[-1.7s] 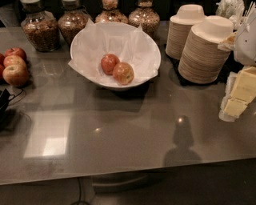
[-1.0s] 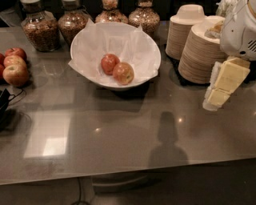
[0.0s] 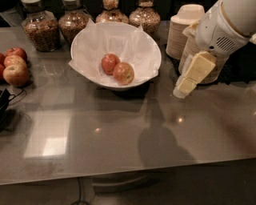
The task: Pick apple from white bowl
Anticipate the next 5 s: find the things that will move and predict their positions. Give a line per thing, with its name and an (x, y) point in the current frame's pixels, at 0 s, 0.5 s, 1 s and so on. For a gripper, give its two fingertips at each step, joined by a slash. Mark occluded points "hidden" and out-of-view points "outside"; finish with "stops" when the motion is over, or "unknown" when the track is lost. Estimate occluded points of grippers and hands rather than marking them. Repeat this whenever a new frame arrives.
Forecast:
robot gripper with yellow fingers: (178, 95)/(184, 32) (159, 90)/(165, 31) (144, 88)/(148, 31) (137, 82)/(141, 30) (133, 75)/(136, 36) (132, 74)/(136, 41) (135, 84)/(139, 36) (131, 80)/(136, 40) (126, 75)/(131, 35) (125, 78)/(131, 41) (125, 81)/(131, 48)

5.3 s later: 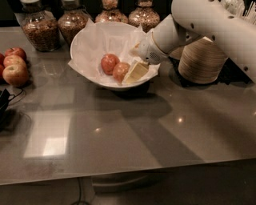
robot gripper with yellow fingers: (125, 83)/(130, 52) (124, 83)/(130, 52) (123, 82)/(130, 52) (125, 77)/(131, 42) (124, 73)/(128, 38) (122, 74)/(126, 45) (122, 77)/(125, 54) (122, 80)/(127, 58) (121, 82)/(126, 60) (121, 83)/(125, 62) (120, 83)/(124, 63)

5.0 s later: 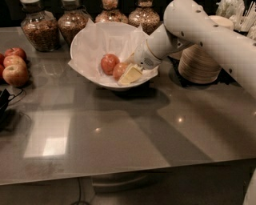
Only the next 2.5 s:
red-yellow apple: (123, 73) (123, 73) (123, 73) (124, 71) (125, 66) (121, 56)
robot gripper with yellow fingers: (120, 83)/(124, 63) (120, 83)/(124, 63) (120, 83)/(124, 63) (122, 82)/(125, 61) (124, 76)/(127, 56) (121, 69)/(123, 45)

